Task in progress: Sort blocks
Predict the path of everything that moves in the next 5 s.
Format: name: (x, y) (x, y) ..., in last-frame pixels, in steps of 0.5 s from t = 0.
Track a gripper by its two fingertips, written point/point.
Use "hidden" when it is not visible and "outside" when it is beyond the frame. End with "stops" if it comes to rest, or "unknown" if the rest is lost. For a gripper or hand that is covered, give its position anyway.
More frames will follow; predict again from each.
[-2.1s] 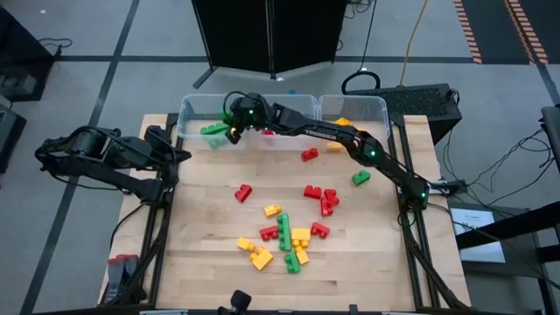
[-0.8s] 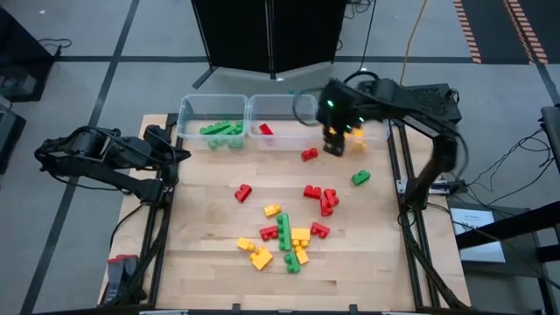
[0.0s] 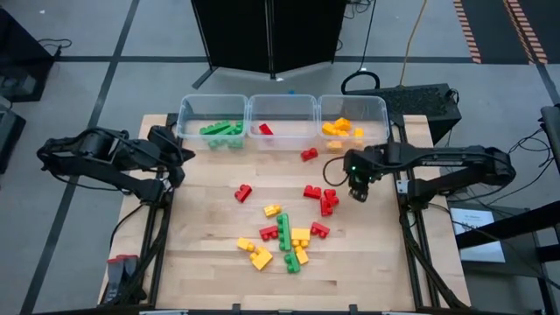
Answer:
robot's right gripper: (352, 185)/(357, 173) (363, 185)/(362, 172) (359, 189)/(356, 176) (362, 189)/(361, 186) (344, 178)/(344, 177) (359, 187)/(363, 177) (372, 195)/(380, 183) (373, 195)/(383, 183) (352, 196)/(361, 187) (352, 174)/(365, 168) (368, 184)/(380, 182)

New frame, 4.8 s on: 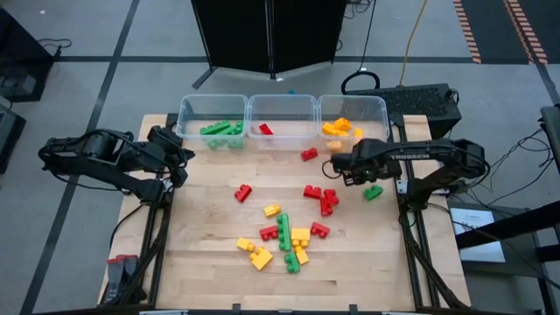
small green block: (373, 192) (373, 192) (372, 192) hidden hidden (321, 179) (322, 180) hidden hidden hidden (259, 130)
robot's right gripper: (367, 180)/(380, 177) (370, 190)/(383, 191) (365, 191)/(378, 194) (341, 185)/(353, 187) (307, 182)/(316, 177) (316, 177)/(320, 167) (319, 180)/(319, 168) (321, 182)/(320, 171) (322, 185)/(321, 178) (301, 169)/(302, 163) (247, 128)/(250, 121)

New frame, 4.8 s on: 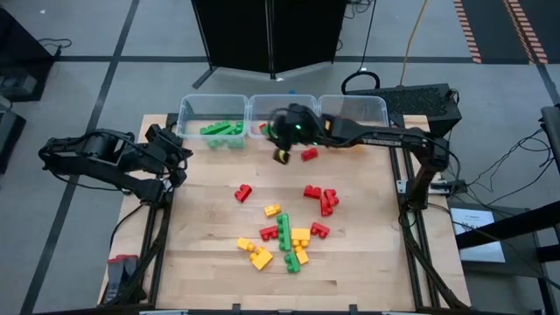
small green block: (270, 131) (242, 128) (227, 127) (231, 130) stops
red block: (312, 192) (312, 192) (312, 192) (312, 192) (312, 192) (312, 192) (312, 192) (312, 192) hidden (268, 142) (274, 121)
robot's right gripper: (267, 135)/(270, 129) (224, 119)/(227, 112) (227, 125)/(230, 119) (229, 123)/(237, 107) (289, 153)/(293, 137) (307, 182)/(313, 168) (308, 200)/(312, 186) (309, 201)/(313, 188) (309, 200)/(311, 194) (277, 171)/(279, 165) (269, 121)/(273, 116)

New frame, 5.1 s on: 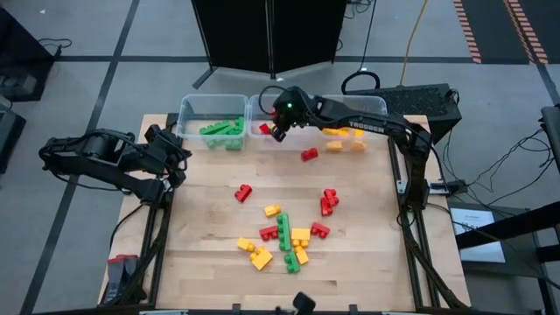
red block: (276, 114) hidden (282, 139) (282, 139) (282, 139) (282, 139) (283, 135) (286, 129) (289, 127) stops
robot's right gripper: (274, 118)/(278, 113) (282, 118)/(287, 113) (274, 111)/(284, 98) (306, 157)/(307, 141) (302, 168)/(303, 154) (302, 167)/(303, 153) (295, 178)/(297, 164) (292, 167)/(293, 166) (301, 167)/(302, 167) (310, 160)/(310, 160) (303, 155)/(303, 155)

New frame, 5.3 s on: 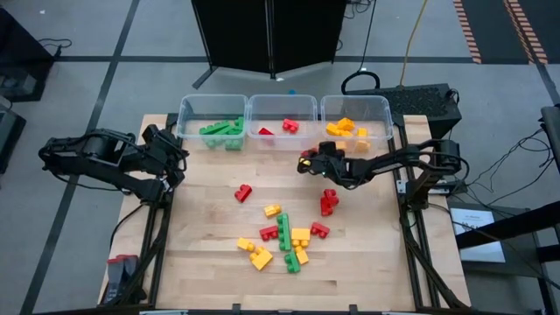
red block: (309, 155) (308, 156) (306, 157) (303, 161) hidden hidden (293, 182) (297, 182) hidden hidden hidden
robot's right gripper: (309, 150)/(309, 150) (309, 150)/(309, 150) (306, 152)/(306, 152) (294, 168)/(294, 168) (265, 182)/(265, 181) (283, 179)/(280, 164) (291, 188)/(287, 174) (292, 185)/(291, 179) (261, 137)/(262, 130) (275, 108)/(277, 102) (274, 121)/(278, 107)

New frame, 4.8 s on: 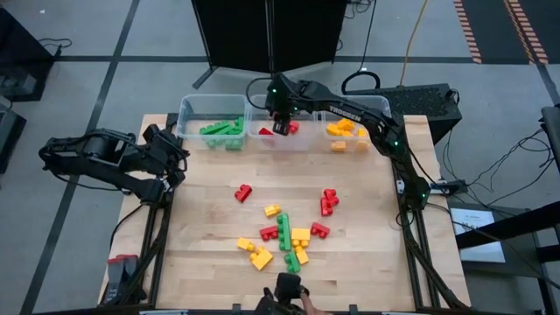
red block: (243, 192) (243, 192) (243, 192) (244, 195) hidden hidden (246, 117) hidden hidden (275, 127) (275, 127)
robot's right gripper: (276, 117)/(278, 109) (262, 129)/(264, 113) (235, 176)/(230, 160) (238, 200)/(231, 187) (246, 202)/(240, 190) (247, 197)/(244, 190) (236, 158)/(235, 150) (271, 108)/(273, 101) (276, 118)/(279, 104) (310, 142)/(313, 128) (329, 174)/(337, 165)

